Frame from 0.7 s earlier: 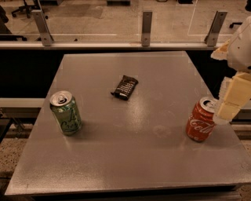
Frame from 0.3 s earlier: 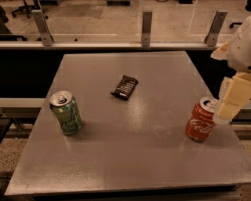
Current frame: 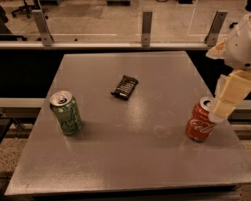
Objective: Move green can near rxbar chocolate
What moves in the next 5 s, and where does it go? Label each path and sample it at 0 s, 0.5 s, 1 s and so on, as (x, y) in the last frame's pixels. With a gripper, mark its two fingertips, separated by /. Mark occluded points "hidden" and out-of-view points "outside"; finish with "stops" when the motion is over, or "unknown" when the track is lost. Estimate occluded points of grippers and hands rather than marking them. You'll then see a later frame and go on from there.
green soda can: (66, 113) (66, 113) (66, 113) (66, 113) (66, 113) (66, 113) (66, 113) (66, 113) (66, 113) (68, 110) (76, 101)
robot gripper: (216, 118)/(207, 55) (190, 113)/(183, 52) (160, 114)/(156, 54) (130, 116)/(130, 57) (104, 117)/(111, 58) (85, 122)/(94, 64) (71, 128)/(80, 71) (63, 130)/(70, 79) (61, 123)/(65, 88) (63, 116)/(65, 91) (71, 105)/(73, 83)

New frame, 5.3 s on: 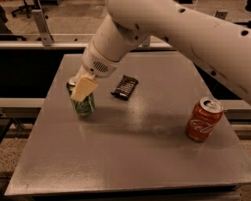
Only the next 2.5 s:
green soda can: (81, 95) (87, 85) (94, 81) (100, 81) (101, 82) (102, 82)
robot gripper: (76, 99)/(78, 77) (83, 87)/(85, 67) (89, 83)/(92, 63) (95, 82)/(98, 63) (97, 83)/(100, 64) (97, 83)/(100, 64)

